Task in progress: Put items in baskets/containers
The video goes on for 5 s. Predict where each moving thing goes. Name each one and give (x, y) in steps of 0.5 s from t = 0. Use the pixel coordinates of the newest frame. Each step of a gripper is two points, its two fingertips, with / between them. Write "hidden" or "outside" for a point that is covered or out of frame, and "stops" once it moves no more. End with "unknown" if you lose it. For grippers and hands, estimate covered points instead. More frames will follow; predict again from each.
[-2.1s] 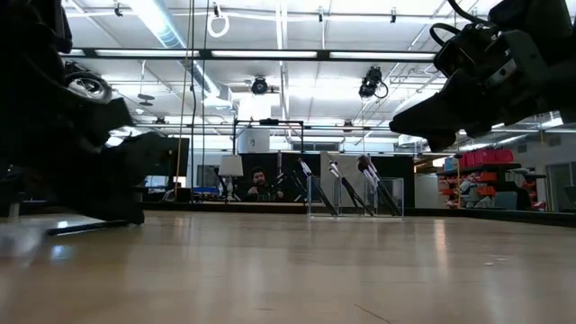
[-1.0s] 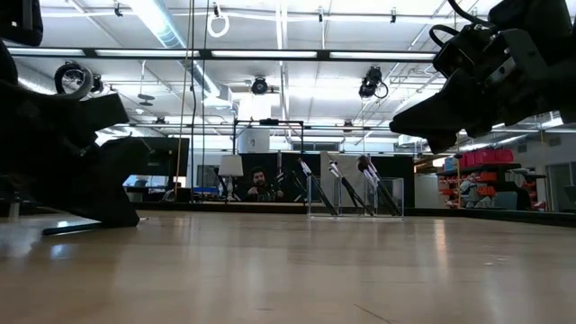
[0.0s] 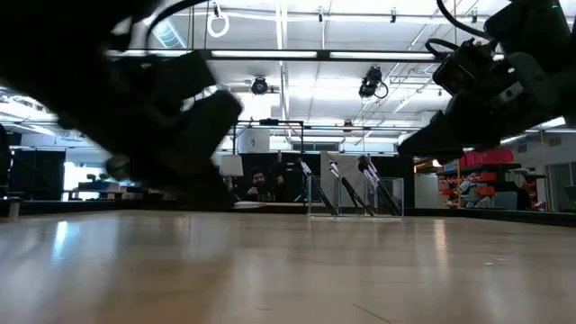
thin black makeup brush: (200, 204) (351, 106) (361, 82) (361, 82) (356, 87) (366, 111) (378, 122) (389, 130) (386, 170) (383, 184) (383, 184)
robot's left gripper: (224, 203)/(225, 203) (378, 98)/(380, 97) (390, 69)/(392, 67) (389, 70)/(392, 67) (386, 73)/(391, 68) (362, 108)/(387, 94) (342, 131)/(369, 120) (342, 132)/(368, 121) (342, 132)/(368, 121) (342, 132)/(368, 121) (308, 122)/(323, 122)
robot's right gripper: (401, 146)/(397, 149) (409, 182)/(396, 186) (412, 91)/(394, 103) (409, 67)/(399, 79) (406, 71)/(404, 73) (398, 99)/(398, 99) (412, 77)/(412, 77) (395, 123)/(395, 123) (391, 157)/(392, 157) (373, 152)/(376, 152) (364, 113)/(366, 115)

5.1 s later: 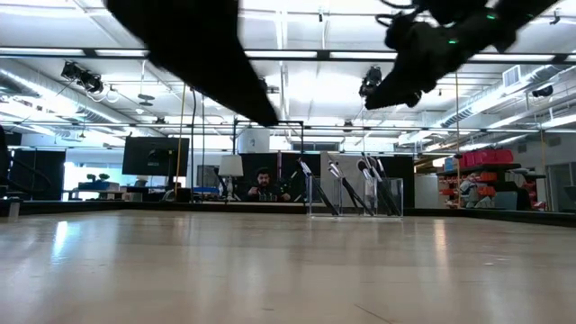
black brush with silver ferrule: hidden hidden hidden hidden (48, 231) (49, 231) (49, 231) (64, 225) (137, 193) (290, 139) (311, 112)
robot's left gripper: (274, 119)/(281, 120) outside outside outside/(2, 232) (108, 231)/(116, 231) (12, 234)/(20, 239) (8, 245)/(5, 256) (29, 249)/(28, 250) (139, 195)/(140, 194) (318, 142)/(319, 141) (369, 60)/(370, 58)
robot's right gripper: (367, 105)/(366, 109) (403, 100)/(399, 106) (403, 104)/(400, 109) (402, 104)/(400, 109) (402, 105)/(400, 110) (403, 106)/(400, 111) (402, 105)/(400, 110) (402, 105)/(400, 111) (408, 128)/(405, 133) (407, 168)/(402, 172) (421, 122)/(402, 130)

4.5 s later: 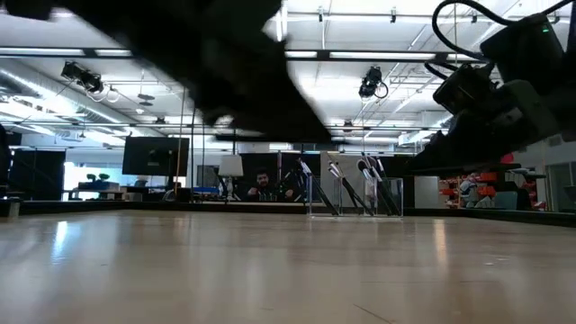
black brush with silver ferrule: (290, 139) (311, 112) (332, 85) (350, 67) (356, 86) (373, 118) (359, 150) (356, 183) (355, 185) stops
robot's left gripper: (318, 142)/(319, 141) (369, 60)/(370, 58) (367, 47)/(368, 45) (367, 49)/(368, 45) (355, 120)/(365, 108) (338, 155)/(352, 145) stops
robot's right gripper: (407, 168)/(402, 172) (421, 122)/(402, 130) (387, 41)/(375, 59) (379, 43)/(378, 45) (377, 63)/(377, 64) (378, 88)/(378, 88) (357, 134)/(358, 134) (353, 163)/(354, 163) (339, 151)/(344, 152) (348, 123)/(350, 125) (437, 67)/(436, 68)

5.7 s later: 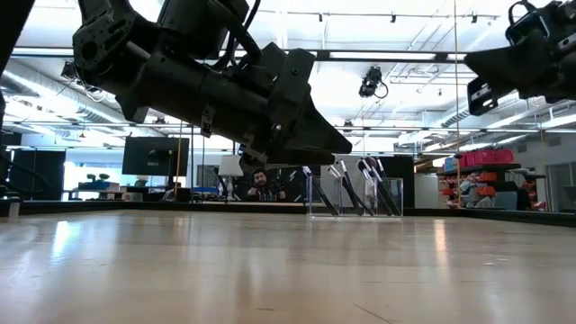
robot's left gripper: (333, 158)/(349, 147) (333, 159)/(349, 148) (332, 158)/(348, 148) (332, 155)/(349, 144) (333, 153)/(349, 142) (339, 80)/(340, 78) (218, 69)/(218, 68) (182, 59)/(182, 59) (162, 58)/(162, 58) (149, 69)/(148, 69) (145, 85)/(145, 85)
robot's right gripper: (468, 60)/(467, 61) (474, 65)/(474, 66) (456, 84)/(456, 85) (456, 86)/(455, 87) (464, 72)/(463, 73) stops

